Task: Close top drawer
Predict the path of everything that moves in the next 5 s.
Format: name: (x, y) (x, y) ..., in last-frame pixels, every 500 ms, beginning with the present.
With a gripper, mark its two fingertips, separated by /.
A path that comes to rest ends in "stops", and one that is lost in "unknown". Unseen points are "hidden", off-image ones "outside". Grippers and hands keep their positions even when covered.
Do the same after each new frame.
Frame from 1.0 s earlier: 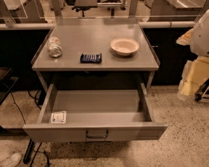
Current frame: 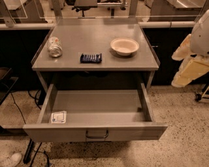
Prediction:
gray top drawer: (96, 111) (96, 111) (96, 111) (96, 111) (96, 111) (96, 111) (96, 111) (96, 111) (96, 111) (96, 108) (96, 103)
robot gripper with yellow fingers: (173, 58)/(175, 85) (172, 71)/(176, 76) (171, 82)/(175, 86) (160, 110)/(163, 116) (154, 124)/(158, 128) (151, 132)/(155, 136) (143, 143)/(147, 147) (139, 142)/(144, 146) (137, 136)/(142, 140) (135, 133)/(140, 136) (135, 128)/(139, 131)

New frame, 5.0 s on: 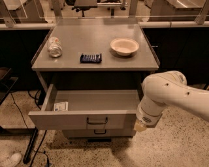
gray top drawer: (96, 103) (96, 103) (96, 103) (96, 99) (96, 96) (96, 94) (96, 92) (97, 90) (97, 89) stops
robot gripper with yellow fingers: (135, 128)/(139, 131) (133, 127)/(138, 130) (130, 124)/(135, 128) (127, 116)/(131, 119) (126, 110)/(131, 114) (126, 107)/(131, 110) (128, 101)/(132, 104) (129, 96)/(134, 100) (131, 93)/(136, 97) (134, 90)/(138, 94) (137, 88)/(141, 92)

